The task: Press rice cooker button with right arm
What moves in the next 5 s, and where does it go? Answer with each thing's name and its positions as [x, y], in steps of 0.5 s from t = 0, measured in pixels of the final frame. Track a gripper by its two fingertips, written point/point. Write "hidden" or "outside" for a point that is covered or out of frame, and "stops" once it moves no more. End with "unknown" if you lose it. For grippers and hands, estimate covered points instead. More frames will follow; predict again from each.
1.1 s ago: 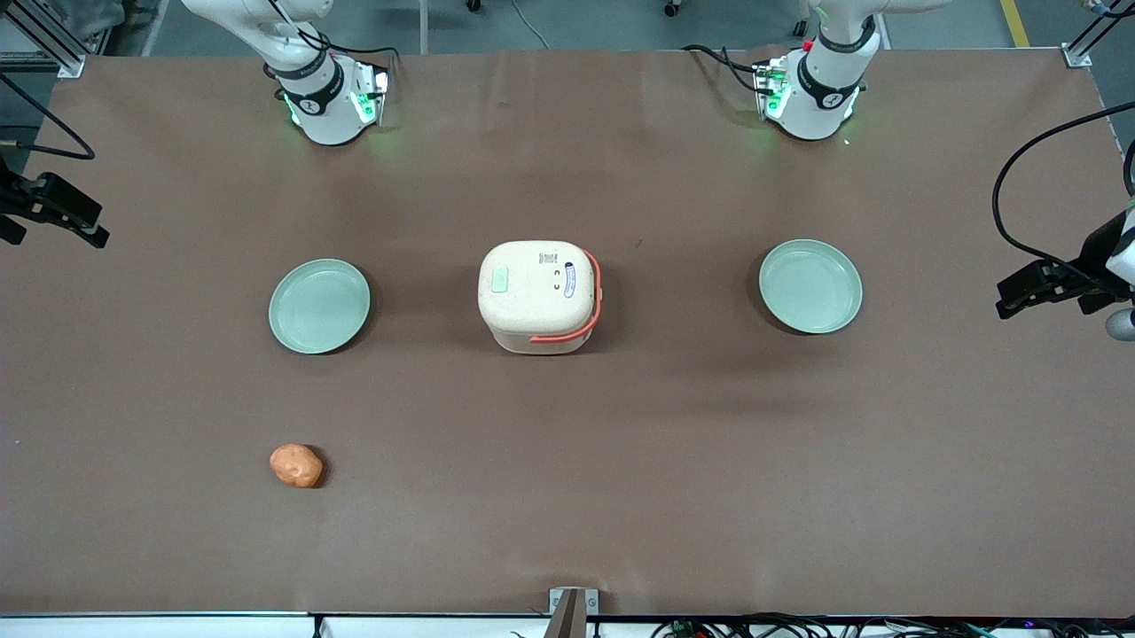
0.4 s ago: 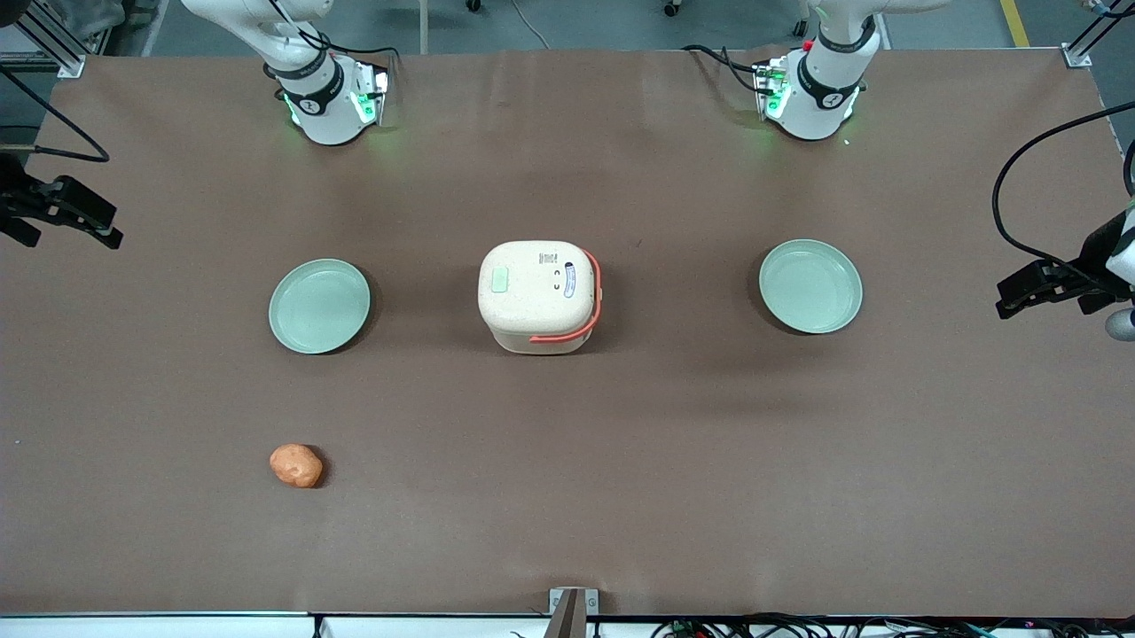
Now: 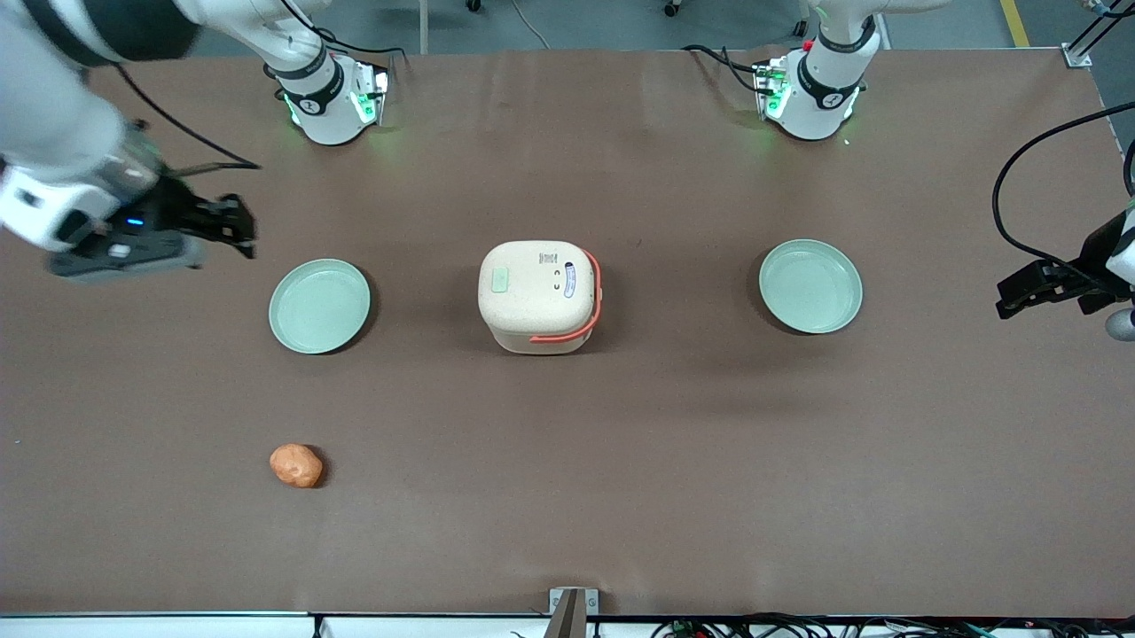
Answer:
white rice cooker lid: [536, 285] [536, 285] [536, 285] [536, 285] [536, 285] [546, 280] [577, 264] stops
gripper: [195, 262]/[249, 252] [384, 275]/[386, 274] [477, 281]/[477, 281] [498, 285]/[499, 285] [500, 286]/[501, 286] [476, 282]/[477, 282] [333, 270]/[339, 271] [168, 287]/[205, 298] [90, 272]/[152, 292] [45, 264]/[116, 270] [24, 254]/[97, 259]

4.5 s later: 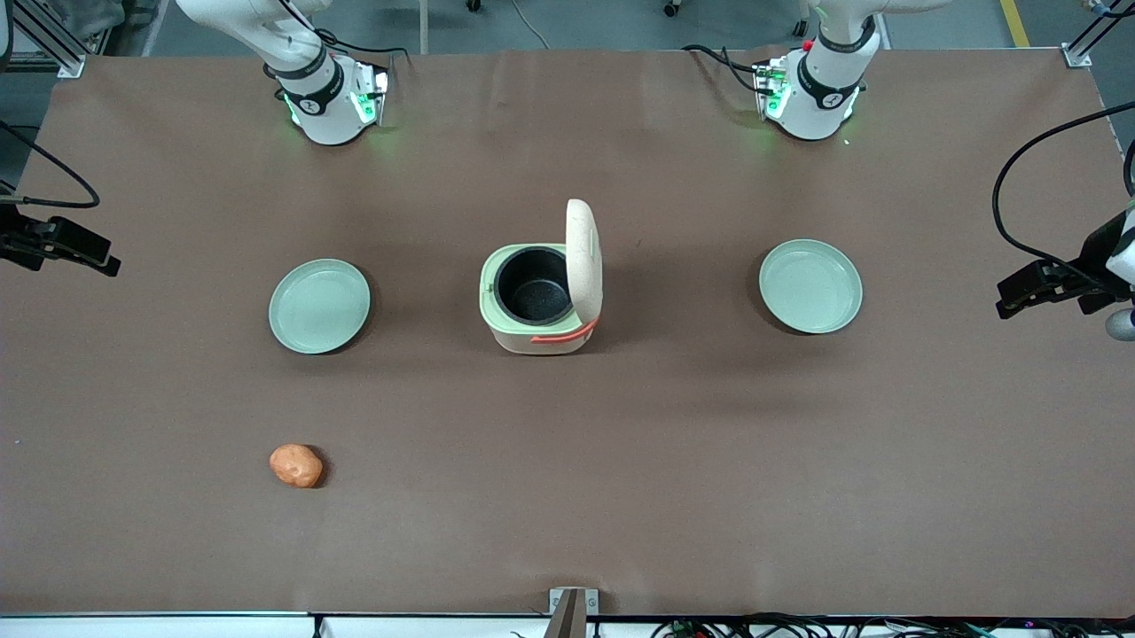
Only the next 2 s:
gripper: [45, 264]/[116, 270] [23, 254]/[96, 259] [22, 253]/[95, 257] [30, 242]/[103, 244] [31, 236]/[104, 238]

